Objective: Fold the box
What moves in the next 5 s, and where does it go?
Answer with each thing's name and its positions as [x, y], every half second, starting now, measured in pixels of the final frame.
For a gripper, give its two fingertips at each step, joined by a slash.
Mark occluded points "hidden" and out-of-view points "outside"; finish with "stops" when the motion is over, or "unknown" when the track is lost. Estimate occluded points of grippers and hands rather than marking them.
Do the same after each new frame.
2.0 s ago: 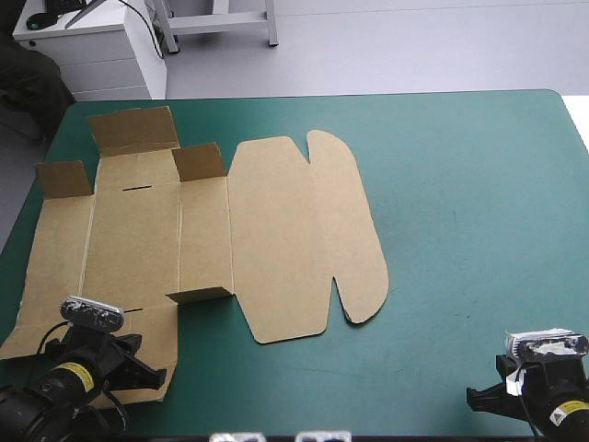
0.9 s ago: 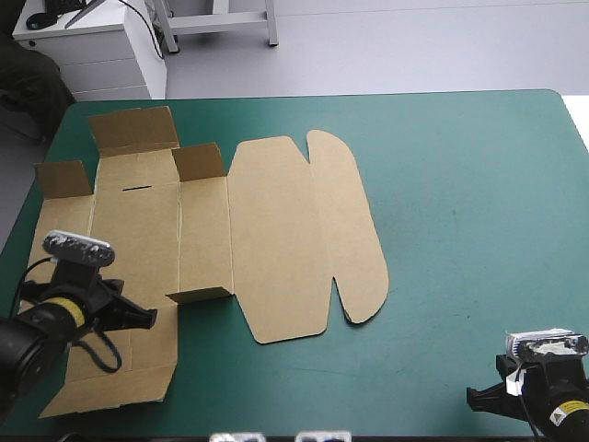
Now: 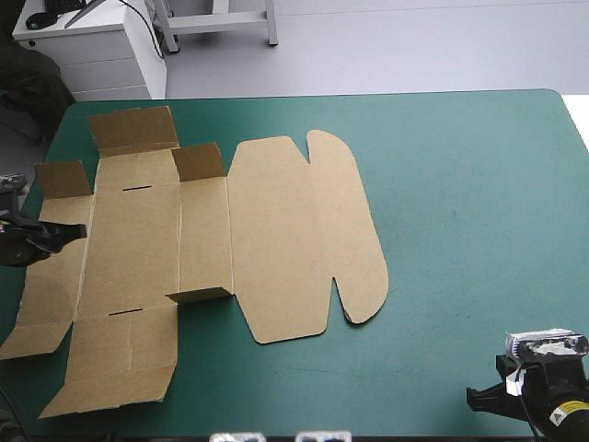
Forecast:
brown cardboard box: [196, 249] [196, 249] [196, 249] [196, 249] [196, 249] [196, 249] [200, 247] [234, 240] [267, 233] [289, 230] [311, 228]
left gripper: [26, 238]/[31, 241] [29, 236]/[27, 241] outside outside [4, 258]/[0, 273] [27, 262]/[20, 274] [55, 246]/[51, 254] [94, 228]/[91, 234] [130, 215]/[127, 219] [150, 211]/[147, 216] [170, 208]/[167, 212]

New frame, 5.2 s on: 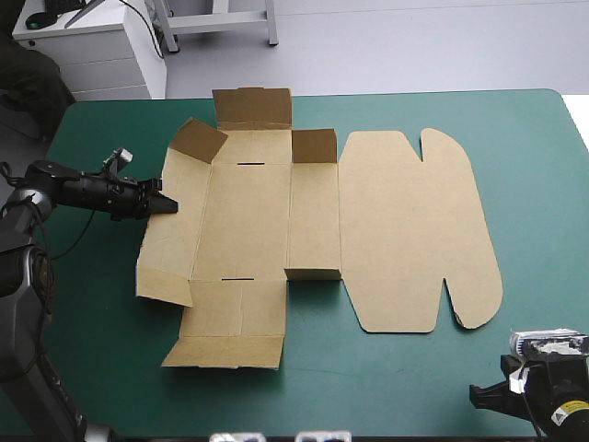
brown cardboard box: [319, 227] [314, 248] [321, 273] [335, 294] [347, 301] [347, 304] [357, 304] [356, 305] [356, 305] [351, 307] [343, 310]
left gripper: [178, 206]/[175, 211] [189, 190]/[186, 194] [220, 185]/[215, 184] [263, 189]/[258, 182] [313, 186]/[311, 179] [342, 183]/[342, 176] [358, 191]/[358, 183] [357, 192]/[357, 185] [357, 194]/[357, 187] stops
right gripper: [508, 367]/[516, 367] [508, 367]/[516, 367] [508, 367]/[516, 367] [508, 367]/[517, 367] [510, 367]/[518, 367] [514, 354]/[522, 353] [528, 290]/[537, 291] [506, 249]/[514, 250] [483, 208]/[491, 209] [464, 191]/[471, 192] [453, 217]/[460, 219]

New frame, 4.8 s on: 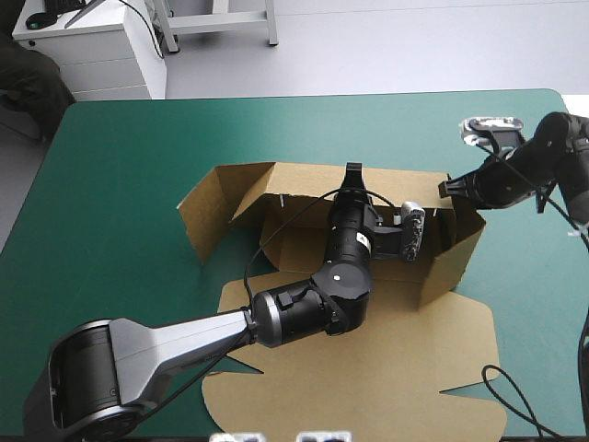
brown cardboard box: [344, 309] [341, 310] [341, 309] [340, 308] [340, 308] [348, 306] [350, 304] [352, 304] [359, 302] [361, 300] [363, 297]
left gripper: [353, 195]/[353, 188] [352, 197]/[352, 190] [358, 195]/[358, 188] [360, 195]/[360, 187] [362, 194]/[362, 187] [360, 194]/[360, 187] [359, 195]/[359, 186] [359, 208]/[360, 182] [354, 235]/[362, 187] [267, 195]/[301, 176] [181, 155]/[239, 166]
right gripper: [456, 204]/[463, 206] [449, 235]/[456, 237] [445, 248]/[451, 250] [445, 252]/[451, 250] [442, 251]/[447, 247] [430, 238]/[441, 230] [424, 227]/[444, 218] [427, 226]/[441, 220] [430, 222]/[440, 218] [430, 218]/[440, 215] [430, 215]/[439, 212]

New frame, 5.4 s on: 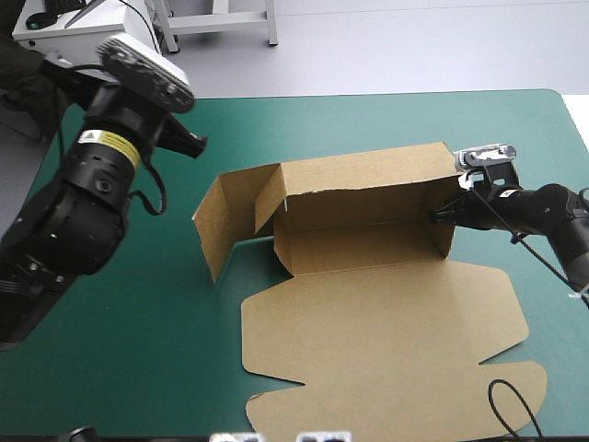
brown cardboard box: [364, 296] [354, 284] [343, 273] [338, 269] [336, 255] [335, 244] [335, 244] [335, 244] [334, 223] [332, 194] [330, 177]
left gripper: [103, 120]/[184, 157] [60, 138]/[133, 162] [16, 157]/[82, 167] [13, 165]/[76, 171] [15, 168]/[79, 175] [17, 170]/[80, 178] [19, 178]/[83, 185] [22, 182]/[86, 189] [60, 170]/[106, 176] [113, 150]/[132, 157] [157, 134]/[157, 142]
right gripper: [430, 212]/[439, 210] [424, 193]/[434, 193] [418, 175]/[428, 176] [409, 171]/[419, 171] [403, 159]/[418, 159] [404, 131]/[430, 130] [395, 141]/[430, 140] [394, 163]/[413, 162] [407, 144]/[418, 143] [422, 111]/[434, 110] [427, 90]/[439, 89]

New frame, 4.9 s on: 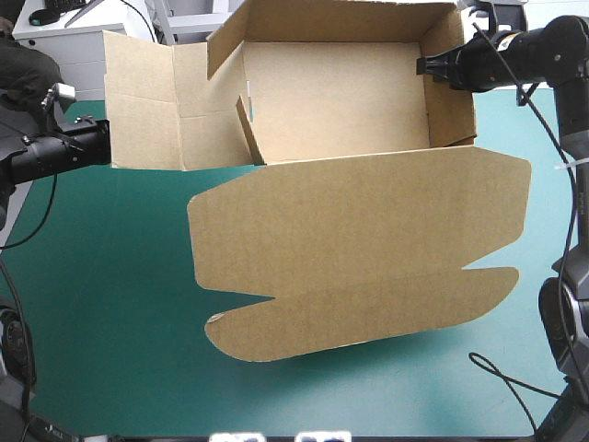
brown cardboard box: [331, 173] [326, 188] [322, 197] [321, 199] [319, 203] [309, 203] [290, 227] [278, 232] [267, 237] [270, 247] [284, 276]
left gripper: [152, 136]/[152, 144] [172, 129]/[172, 137] [190, 123]/[190, 131] [198, 127]/[198, 134] [205, 129]/[205, 136] [204, 130]/[204, 139] [197, 154]/[197, 162] [186, 162]/[176, 171] [174, 170]/[154, 180] [180, 183]/[154, 189] [205, 199]/[182, 199]
right gripper: [433, 87]/[445, 86] [412, 99]/[424, 98] [394, 106]/[406, 105] [388, 104]/[400, 103] [381, 107]/[393, 105] [370, 109]/[382, 107] [339, 126]/[351, 123] [329, 131]/[342, 129] [321, 137]/[333, 134] [326, 147]/[338, 145] [348, 173]/[360, 172]

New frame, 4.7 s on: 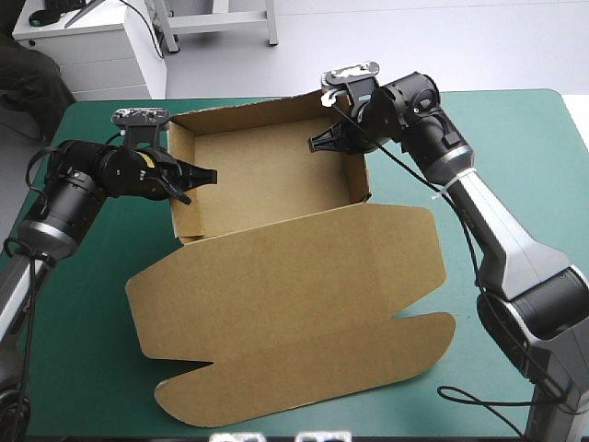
brown cardboard box: [283, 257] [286, 294] [283, 302] [286, 307] stops
left gripper: [197, 193]/[170, 193] [213, 205]/[193, 205] [220, 208]/[203, 207] [225, 215]/[210, 214] [225, 217]/[211, 216] [225, 219]/[211, 218] [228, 215]/[209, 212] [232, 205]/[205, 201] [226, 177]/[197, 173] [188, 175]/[145, 166] [144, 318]/[92, 300]
right gripper: [341, 157]/[352, 155] [355, 189]/[366, 188] [359, 205]/[370, 205] [360, 212]/[371, 212] [356, 215]/[368, 215] [352, 218]/[365, 218] [349, 214]/[367, 214] [345, 204]/[372, 204] [338, 183]/[371, 183] [344, 172]/[377, 168] [354, 164]/[388, 164]

